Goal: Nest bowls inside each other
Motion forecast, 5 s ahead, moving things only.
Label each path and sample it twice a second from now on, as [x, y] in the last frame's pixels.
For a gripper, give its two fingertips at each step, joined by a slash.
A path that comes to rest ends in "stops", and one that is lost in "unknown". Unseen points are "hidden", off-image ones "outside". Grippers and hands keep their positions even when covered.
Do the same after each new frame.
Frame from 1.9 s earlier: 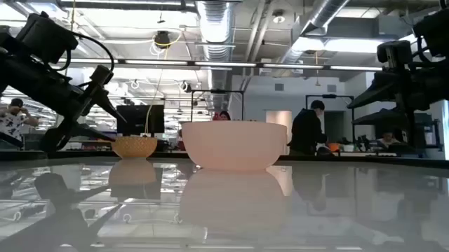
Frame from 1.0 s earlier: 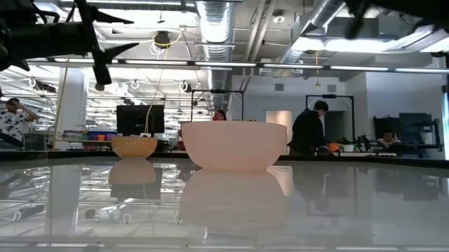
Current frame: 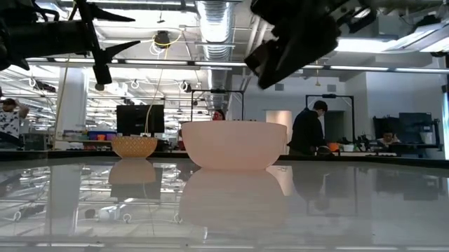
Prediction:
translucent peach bowl: [234, 145] [234, 145] [225, 104] [220, 67] [233, 111] [236, 124] stops
robot's left gripper: [140, 39]/[135, 21] [140, 40]/[135, 21] [140, 40]/[135, 21] [140, 43]/[136, 25] [140, 46]/[137, 27] [141, 44]/[137, 25] [152, 52]/[151, 34] [218, 73]/[222, 61] [233, 99]/[239, 95] [235, 117]/[235, 117] [239, 143]/[239, 143]
robot's right gripper: [271, 84]/[254, 95] [257, 127]/[246, 132] [237, 137]/[236, 138] [213, 48]/[213, 49] [224, 119]/[224, 119] [220, 126]/[224, 126] [249, 60]/[255, 70] outside/[374, 6] outside outside outside

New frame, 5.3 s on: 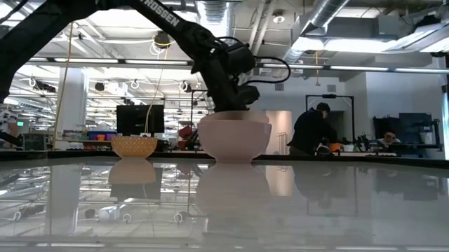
translucent peach bowl: [234, 129] [238, 127] [243, 125] stops
pink ceramic bowl: [234, 141] [238, 140] [243, 138] stops
translucent beige bowl: hidden hidden hidden hidden hidden [393, 43] [284, 27] [230, 54] [222, 87] [246, 74] [247, 90]
robot's left gripper: [248, 142]/[248, 142] [261, 141]/[261, 141] [261, 144]/[261, 144] [262, 144]/[262, 144] [274, 104]/[274, 104] [248, 51]/[248, 51] [200, 45]/[200, 45] [162, 41]/[162, 40] [152, 47]/[152, 47] stops
robot's right gripper: outside outside outside outside outside outside outside [232, 30]/[232, 31] [224, 76]/[224, 77] [243, 62]/[243, 62] [237, 90]/[237, 90]

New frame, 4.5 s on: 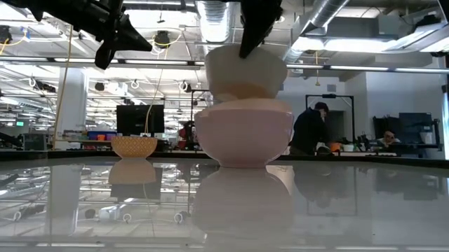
translucent beige bowl: [246, 74] [247, 90] [246, 110] [244, 124] stops
orange patterned bowl: [134, 147] [134, 147] [134, 147] [134, 147] [134, 147] [134, 147] [134, 147] [134, 146] [158, 113] [184, 106] [210, 109]
robot's left gripper: [152, 47]/[152, 47] [152, 47]/[152, 47] [152, 47]/[152, 47] [148, 52]/[148, 52] [123, 75]/[123, 74] [128, 117]/[130, 117] [139, 129]/[141, 129] [140, 147]/[141, 147] [169, 101]/[169, 101] [206, 52]/[206, 52] [242, 79]/[242, 79]
robot's right gripper: [243, 62]/[243, 62] [237, 90]/[237, 90] [234, 90]/[235, 92] [224, 53]/[230, 65] [269, 32]/[274, 46] outside/[296, 15] outside/[297, 20] [298, 2]/[298, 22] [307, 23]/[309, 41] [339, 7]/[334, 28] outside/[344, 15]

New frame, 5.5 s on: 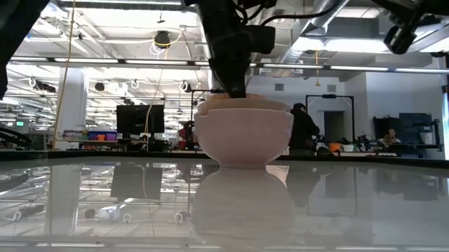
translucent teal bowl: hidden hidden hidden hidden hidden hidden hidden hidden [138, 38] [238, 63] [248, 98]
robot's left gripper: [244, 109]/[244, 109] [256, 105]/[257, 104] [244, 110]/[249, 104] [209, 69]/[211, 56] [134, 46]/[137, 26] outside outside outside [181, 56]/[181, 56] [244, 83]/[244, 83] [237, 114]/[237, 114]
robot's right gripper: outside/[368, 3] outside/[375, 5] outside/[375, 5] outside outside/[382, 4] stops

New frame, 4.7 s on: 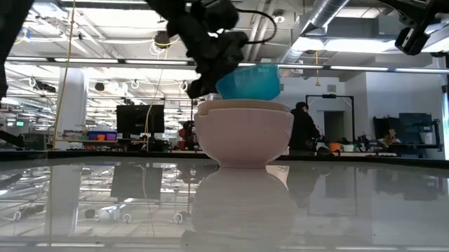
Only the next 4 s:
translucent teal bowl: [248, 84] [248, 107] hidden hidden hidden hidden hidden hidden hidden
robot's left gripper: [238, 102]/[238, 102] [235, 120]/[235, 120] [233, 115]/[243, 108] [238, 70]/[247, 61] [197, 57]/[204, 48] [166, 49]/[172, 39] [156, 43]/[161, 32] [131, 33]/[132, 19] [131, 59]/[131, 48]
robot's right gripper: outside/[379, 5] outside/[379, 5] outside/[379, 5] outside/[353, 12] [302, 21]/[301, 24] [247, 65]/[247, 65] [248, 35]/[248, 38] [321, 1]/[320, 5] [334, 44]/[333, 48]

